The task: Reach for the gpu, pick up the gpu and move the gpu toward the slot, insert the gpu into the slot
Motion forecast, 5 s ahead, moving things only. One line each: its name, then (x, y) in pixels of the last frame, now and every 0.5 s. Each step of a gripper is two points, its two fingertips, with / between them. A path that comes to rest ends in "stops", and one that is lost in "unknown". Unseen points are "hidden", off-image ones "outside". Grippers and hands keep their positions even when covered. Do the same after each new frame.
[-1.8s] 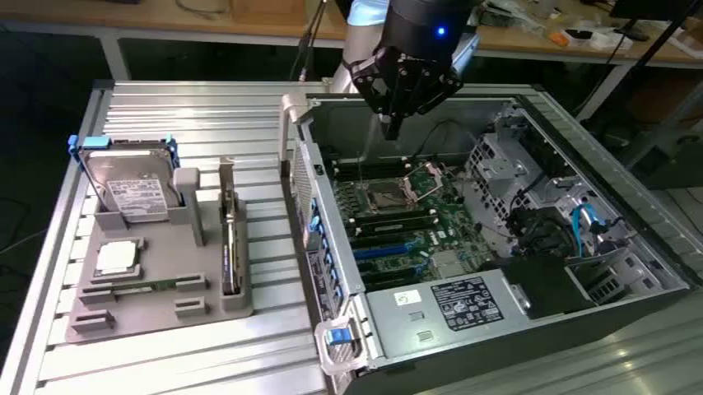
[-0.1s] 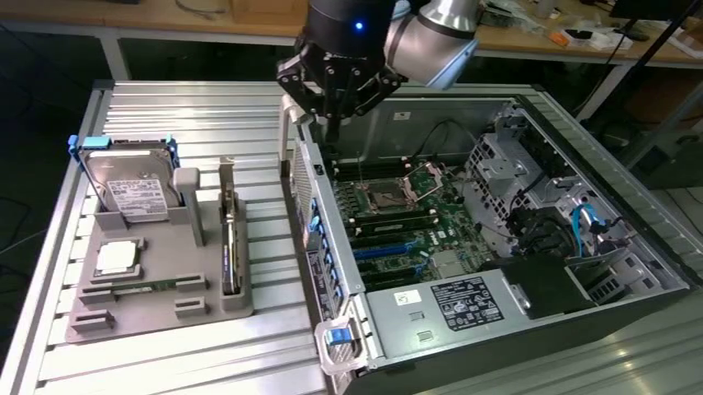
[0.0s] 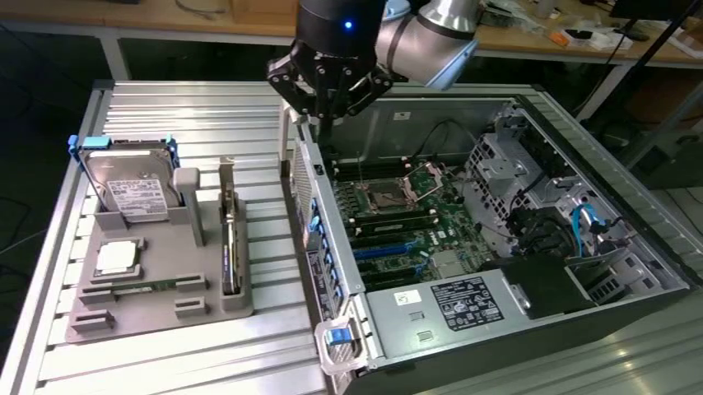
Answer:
gripper: (325, 134)/(324, 134) (300, 136)/(300, 136) (279, 137)/(279, 137) (257, 138)/(257, 138) (230, 140)/(229, 140) (211, 141)/(210, 141) (206, 141)/(205, 141) (206, 141)/(205, 141) (206, 141)/(205, 141) (210, 141)/(201, 141) (222, 140)/(188, 141)

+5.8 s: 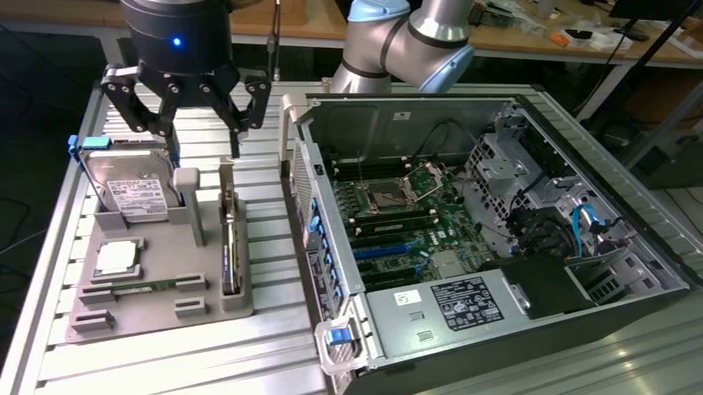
gripper: (233, 149)/(179, 152) (234, 165)/(180, 169) (236, 183)/(182, 187) (235, 189)/(182, 193) (236, 199)/(183, 203) (244, 210)/(192, 215) (252, 216)/(201, 221) (254, 221)/(205, 226) stops

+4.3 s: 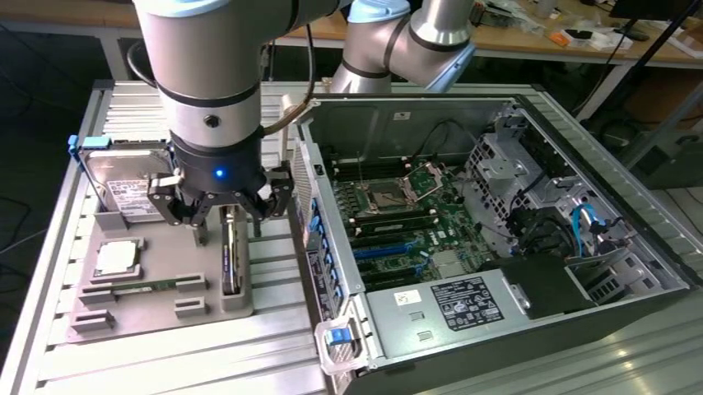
gripper: (256, 228)/(208, 233) (255, 228)/(208, 234) (250, 227)/(205, 232) (246, 232)/(201, 237) (247, 236)/(203, 241) (249, 236)/(204, 241) (249, 236)/(204, 241) (249, 236)/(205, 242) (248, 236)/(205, 242) (241, 238)/(213, 242) (234, 240)/(220, 242)

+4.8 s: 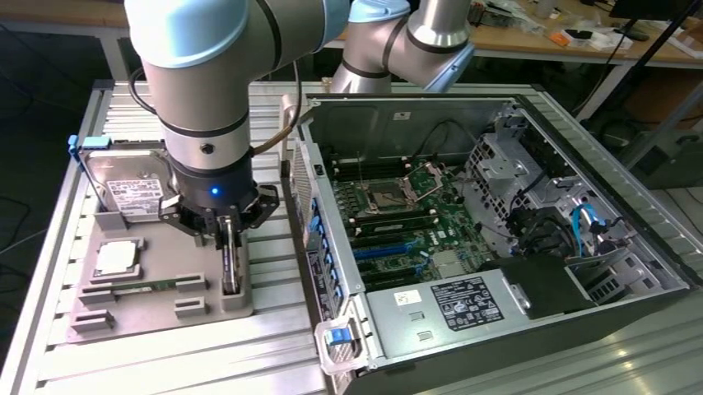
graphics card: (230, 238) (230, 238) (229, 237) (228, 234) (227, 230) (225, 227) (224, 224) (223, 217) (221, 210) (219, 201) (218, 193)
gripper: (237, 239)/(218, 242) (234, 240)/(220, 242) (234, 240)/(221, 242) (234, 239)/(221, 241) (233, 234)/(219, 236) (232, 227)/(218, 229) (231, 221)/(217, 223) (231, 215)/(216, 216) (230, 208)/(214, 210) (229, 201)/(213, 202) (227, 191)/(211, 193)

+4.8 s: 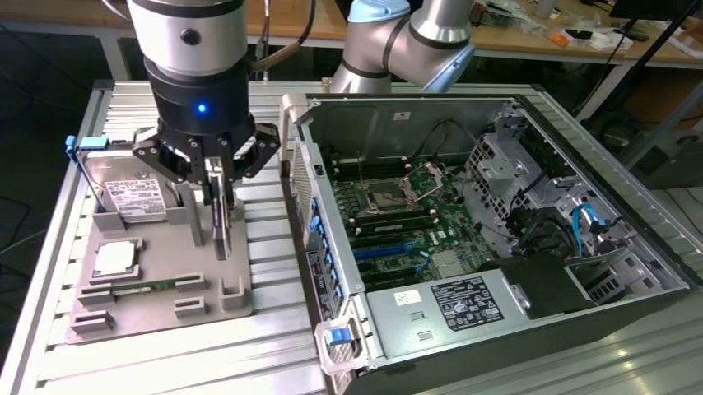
graphics card: (219, 196) (217, 188) (216, 180) (215, 170) (214, 160) (211, 147) (209, 134) (207, 119) (213, 109) (232, 104) (251, 100)
gripper: (228, 195)/(212, 197) (227, 186)/(210, 188) (225, 177)/(208, 178) (224, 167)/(206, 168) (223, 157)/(205, 159) (221, 146)/(202, 147) (220, 133)/(200, 134) (217, 118)/(197, 118) (215, 99)/(193, 99) (224, 93)/(202, 93) (253, 93)/(232, 93)

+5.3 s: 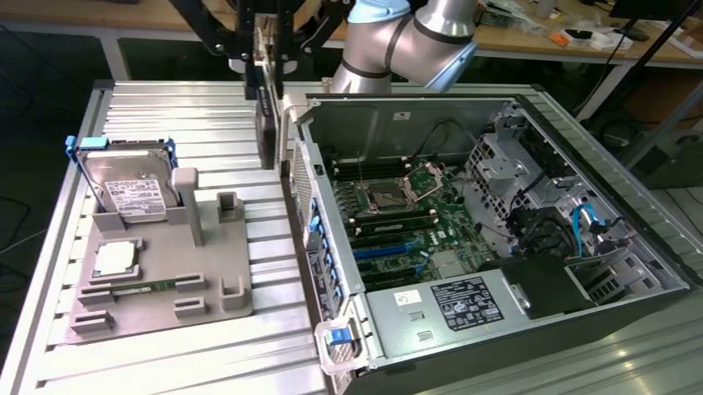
graphics card: (265, 99) (295, 101) (324, 104) (351, 106) (355, 107) (358, 107) (361, 108) (366, 108) (385, 109) (409, 111) (434, 111)
gripper: (272, 93)/(252, 93) (302, 94)/(283, 94) (328, 94)/(309, 95) (356, 95)/(339, 96) (368, 96)/(351, 96) (369, 96)/(352, 96) (369, 96)/(352, 96) (369, 95)/(352, 96) (391, 95)/(375, 96) (417, 95)/(402, 95) (437, 95)/(422, 95)

